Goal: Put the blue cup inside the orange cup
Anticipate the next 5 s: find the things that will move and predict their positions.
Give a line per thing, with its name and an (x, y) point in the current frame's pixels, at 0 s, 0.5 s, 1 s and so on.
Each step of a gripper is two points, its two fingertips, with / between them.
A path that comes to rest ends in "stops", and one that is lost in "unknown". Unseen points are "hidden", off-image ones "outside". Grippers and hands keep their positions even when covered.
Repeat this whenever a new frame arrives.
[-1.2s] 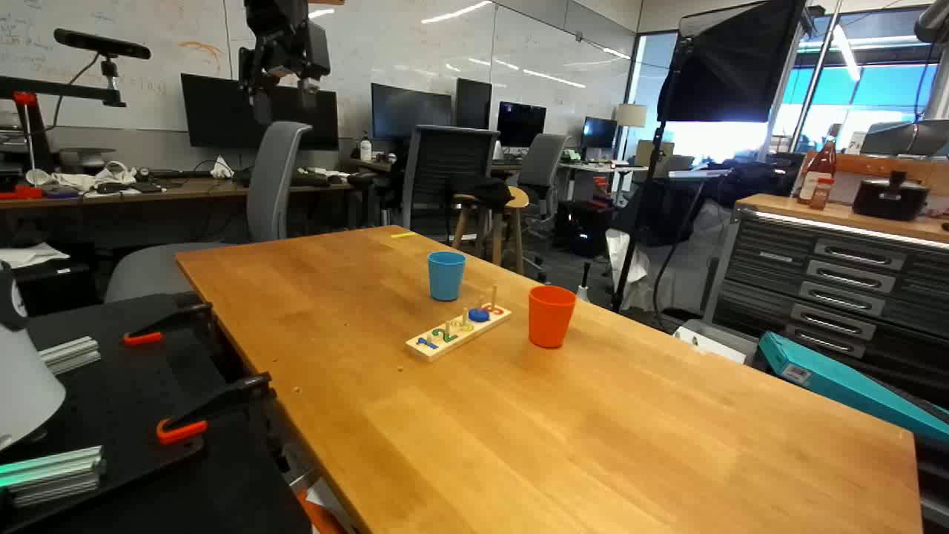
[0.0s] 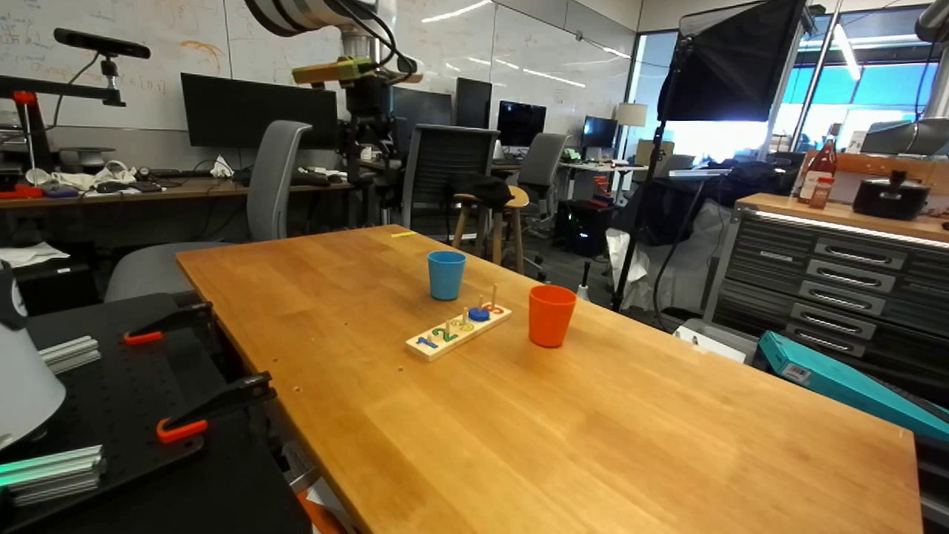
blue cup: (446, 276) (446, 276) (446, 276) (447, 272) (457, 272) (480, 244) (504, 239) (526, 251) (547, 262) (554, 268) (556, 273)
gripper: (391, 184)/(355, 182) (436, 232)/(405, 226) (441, 259)/(412, 252) (441, 263)/(429, 260) (454, 257)/(453, 256) (475, 235)/(473, 234) (510, 196)/(508, 196) (550, 211)/(548, 211) (553, 238)/(551, 238) (545, 256)/(543, 256) (550, 251)/(548, 251)

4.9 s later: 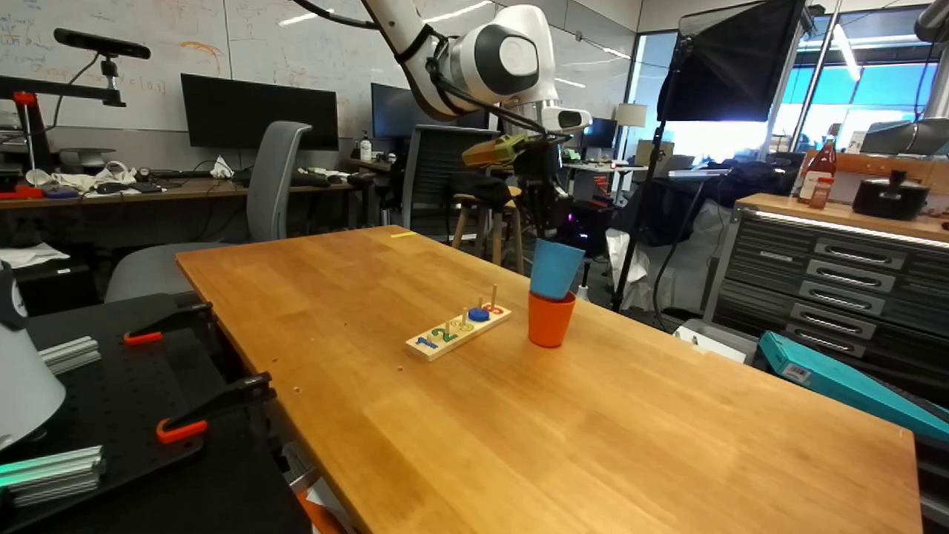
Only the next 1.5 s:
blue cup: (556, 270) (555, 293) (555, 303) (555, 303)
gripper: (549, 252)/(548, 252) (557, 250)/(549, 248) (543, 238)/(518, 233) (478, 167)/(447, 160)

